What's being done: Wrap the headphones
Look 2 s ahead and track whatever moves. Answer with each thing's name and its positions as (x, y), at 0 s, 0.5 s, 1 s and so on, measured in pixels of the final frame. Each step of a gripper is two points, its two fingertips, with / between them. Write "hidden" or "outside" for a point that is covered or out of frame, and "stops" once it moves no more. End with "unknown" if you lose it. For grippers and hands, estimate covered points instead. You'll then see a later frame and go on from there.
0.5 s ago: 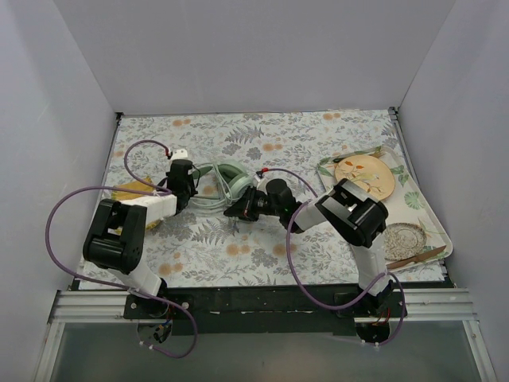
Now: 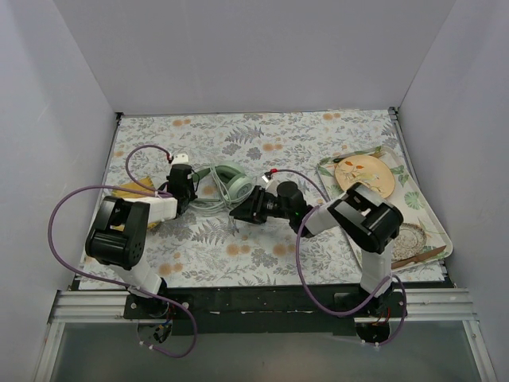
robot's left gripper: (184, 190)/(188, 190) (176, 187)/(193, 185) (157, 163)/(186, 163) (139, 187)/(171, 191) (143, 214)/(174, 219)
robot's right gripper: (230, 213)/(234, 216) (240, 207)/(246, 207) (277, 183)/(289, 181) (318, 175)/(344, 176) (319, 178)/(344, 179)

